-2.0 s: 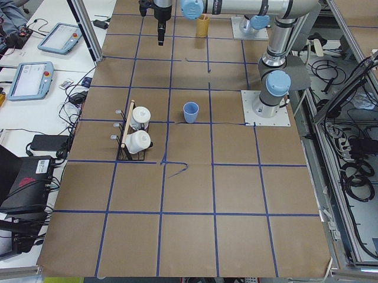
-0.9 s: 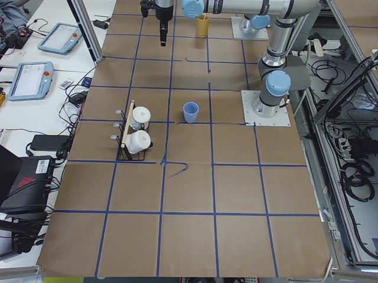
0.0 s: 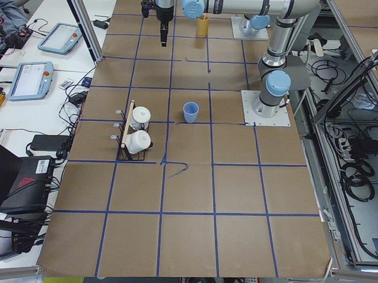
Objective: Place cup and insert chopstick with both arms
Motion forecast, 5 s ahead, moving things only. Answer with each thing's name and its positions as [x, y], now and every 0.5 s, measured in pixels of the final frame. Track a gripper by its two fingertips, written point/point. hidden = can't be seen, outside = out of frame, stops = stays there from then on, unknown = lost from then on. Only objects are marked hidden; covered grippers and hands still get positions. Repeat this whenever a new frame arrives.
light blue cup: [191, 112] [191, 112] [191, 112] [191, 112] [191, 112] [189, 109] [185, 100] [181, 91] [174, 75] [166, 58] [162, 55]
pink chopstick: hidden hidden hidden hidden hidden [205, 22] [205, 22] [204, 21] [203, 16] [198, 9] [191, 7]
robot's left gripper: [164, 47]/[165, 35] [166, 55]/[168, 43] [170, 81]/[175, 69] [182, 106]/[186, 92] [188, 119]/[191, 105] [191, 123]/[191, 110] [192, 120]/[193, 113] [187, 109]/[187, 108] [175, 76]/[175, 76] [163, 58]/[163, 58] [157, 54]/[157, 53]
robot's right gripper: outside outside outside outside [196, 10]/[205, 5] [201, 17]/[211, 12] [205, 18]/[212, 14] [207, 16]/[208, 16] [206, 10]/[207, 9] outside outside

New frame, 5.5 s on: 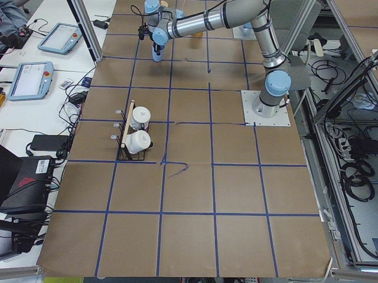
pink chopstick: [183, 5] hidden hidden hidden hidden [152, 22] [153, 25] [155, 28] [156, 34] [157, 43] [158, 51]
robot's left gripper: [159, 55]/[159, 55] [156, 52]/[158, 45] [153, 56]/[158, 45] [166, 58]/[168, 47] [165, 51]/[167, 40] [167, 47]/[169, 37] stops
robot's right gripper: outside outside outside outside outside [154, 4]/[156, 5] [152, 13]/[154, 13] [154, 17]/[156, 17] [153, 18]/[160, 19] [148, 14]/[163, 16] [150, 9]/[164, 12]

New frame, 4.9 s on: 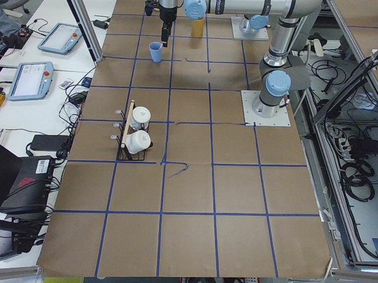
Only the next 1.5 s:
robot's right gripper: [149, 9]/[164, 13] [159, 9]/[170, 9] [169, 3]/outside outside

